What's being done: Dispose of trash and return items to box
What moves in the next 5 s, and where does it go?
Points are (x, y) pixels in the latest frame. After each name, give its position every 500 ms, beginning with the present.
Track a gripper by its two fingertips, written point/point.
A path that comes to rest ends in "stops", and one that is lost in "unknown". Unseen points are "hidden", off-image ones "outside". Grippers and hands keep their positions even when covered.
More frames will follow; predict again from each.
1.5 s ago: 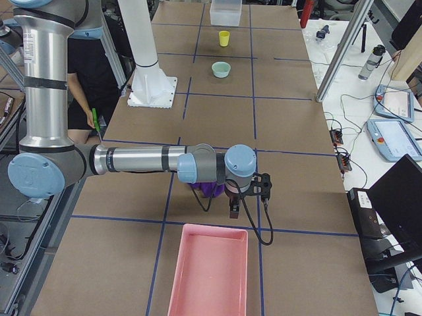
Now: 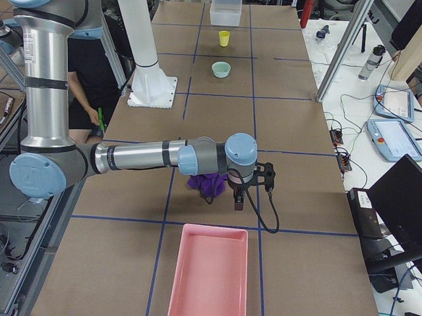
yellow cup: (224, 38) (224, 38) (224, 38) (224, 38) (224, 38) (224, 38) (228, 29) (231, 19) (234, 11) (238, 2) hidden
robot's left gripper: outside/(251, 4) (243, 12)/(242, 18) (229, 24)/(230, 29) (225, 29)/(226, 34) (223, 32)/(224, 38) (224, 37)/(224, 38) (226, 33)/(226, 33) (230, 19)/(230, 19) (234, 6)/(234, 6) outside outside
robot's right gripper: (239, 183)/(239, 206) (240, 182)/(240, 205) (243, 181)/(242, 203) (241, 183)/(241, 206) (244, 180)/(243, 203) (247, 177)/(246, 200) (248, 176)/(246, 198) (247, 174)/(244, 196) (244, 164)/(241, 183) (234, 151)/(234, 168) (225, 146)/(227, 160)

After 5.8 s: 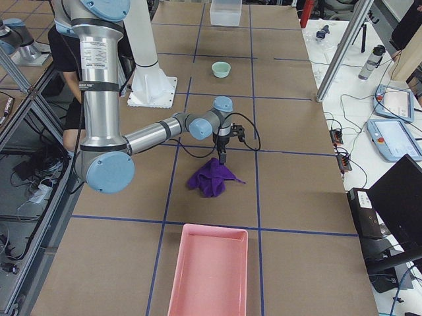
yellow cup: hidden hidden hidden hidden hidden hidden (229, 5) (227, 11) (226, 16) stops
purple cloth: (212, 178) (212, 178) (212, 177) (212, 176) (222, 166) (232, 155) (239, 149) (242, 149) (244, 149) (244, 150) (242, 173)
robot's left gripper: outside outside outside outside outside outside (228, 6)/(228, 6) (226, 13)/(226, 13) (227, 12)/(227, 14) (229, 6)/(227, 11) outside
robot's right gripper: (219, 152)/(221, 165) (217, 156)/(220, 169) (217, 162)/(218, 167) (218, 161)/(218, 162) (229, 151)/(229, 151) (241, 138)/(241, 139) (245, 135)/(245, 135) (248, 134)/(248, 134) (249, 134)/(249, 135) (249, 135)/(249, 136) (247, 141)/(247, 142)

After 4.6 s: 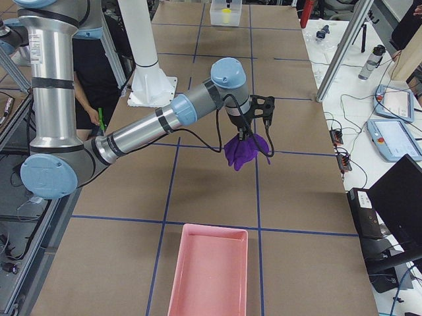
mint green bowl: hidden hidden (221, 69) (221, 69) (221, 69) (221, 69) (221, 69) (221, 69) (221, 69) (222, 67) (229, 55)
purple cloth: (244, 150) (242, 177) (240, 203) (232, 228) (218, 253) (205, 276) stops
robot's left gripper: (229, 5)/(227, 10) outside outside outside/(243, 2) (234, 24)/(235, 28) (231, 34)/(232, 38) (224, 44)/(226, 48) (220, 57)/(222, 63) (218, 63)/(220, 69) (218, 67)/(218, 69) (218, 64)/(218, 64)
robot's right gripper: (249, 135)/(249, 136) (247, 142)/(247, 143) (245, 176)/(245, 176) (233, 223)/(233, 224) (213, 245)/(213, 246) (205, 254)/(205, 263) (215, 238)/(215, 268) (227, 216)/(226, 244) (232, 196)/(232, 221) (237, 183)/(235, 208) (240, 179)/(239, 203)

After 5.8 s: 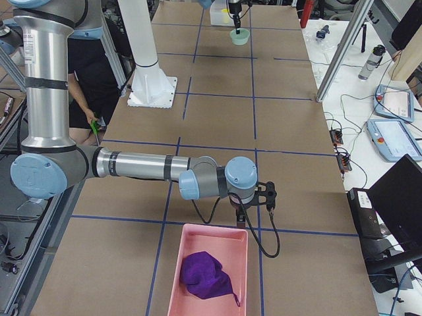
mint green bowl: (240, 36) (243, 18) (246, 1) (238, 0) (232, 1) (229, 5) (226, 8) stops
robot's left gripper: (237, 36)/(238, 36) (244, 14)/(244, 14) outside outside outside outside outside outside outside outside outside/(246, 0)
robot's right gripper: (242, 198)/(241, 221) (247, 196)/(248, 220) (244, 185)/(244, 207) (241, 179)/(240, 202) stops

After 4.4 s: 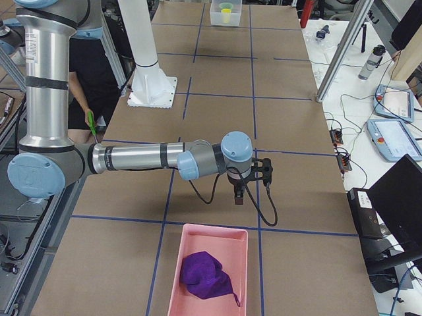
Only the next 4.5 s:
robot's left gripper: outside outside outside/(243, 2) stops
robot's right gripper: (240, 178)/(240, 200) (239, 179)/(239, 201) (238, 180)/(238, 202) (235, 185)/(234, 208) stops

